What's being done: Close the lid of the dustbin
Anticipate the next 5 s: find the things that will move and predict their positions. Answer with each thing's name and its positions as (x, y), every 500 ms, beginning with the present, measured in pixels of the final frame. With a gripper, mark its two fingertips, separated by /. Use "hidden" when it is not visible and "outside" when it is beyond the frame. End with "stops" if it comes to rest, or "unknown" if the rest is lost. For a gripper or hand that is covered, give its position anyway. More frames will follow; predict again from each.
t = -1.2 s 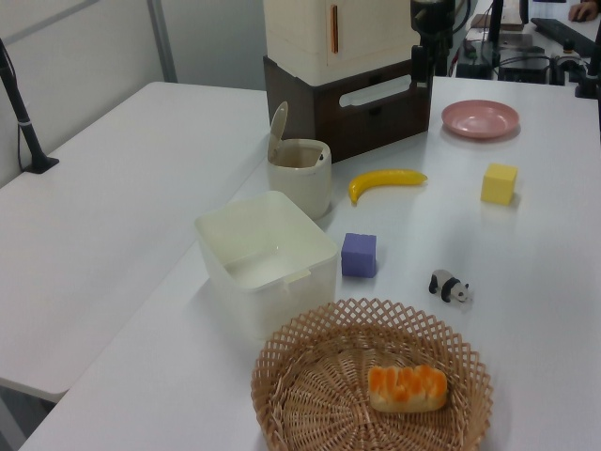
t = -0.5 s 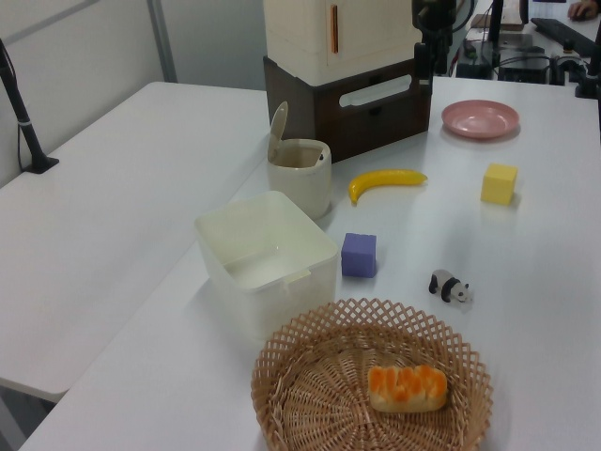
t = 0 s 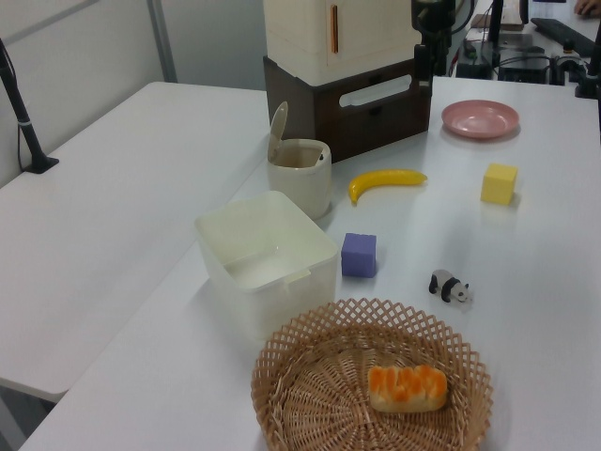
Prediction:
gripper: (441, 76)/(427, 97) (441, 76)/(427, 97) (441, 77)/(427, 98) (441, 78)/(427, 98) (440, 81)/(426, 102) (438, 82)/(425, 102) (419, 87)/(410, 100) (362, 89)/(355, 96) (304, 79)/(298, 83) (274, 82)/(270, 84) (270, 104)/(270, 105)

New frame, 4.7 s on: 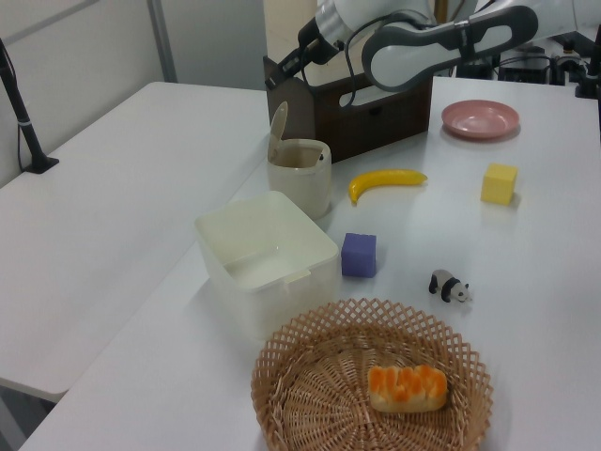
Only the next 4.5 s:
cream dustbin lid: (278, 131) (279, 131) (286, 133) (293, 145) (299, 153) stops
gripper: (271, 85)/(268, 87) (271, 110)/(270, 110) (288, 117)/(288, 117) (307, 136)/(307, 137) (313, 149)/(313, 149) (314, 150)/(313, 151) (316, 146)/(316, 146) (374, 103)/(369, 108) (430, 84)/(417, 101) (435, 83)/(422, 101)

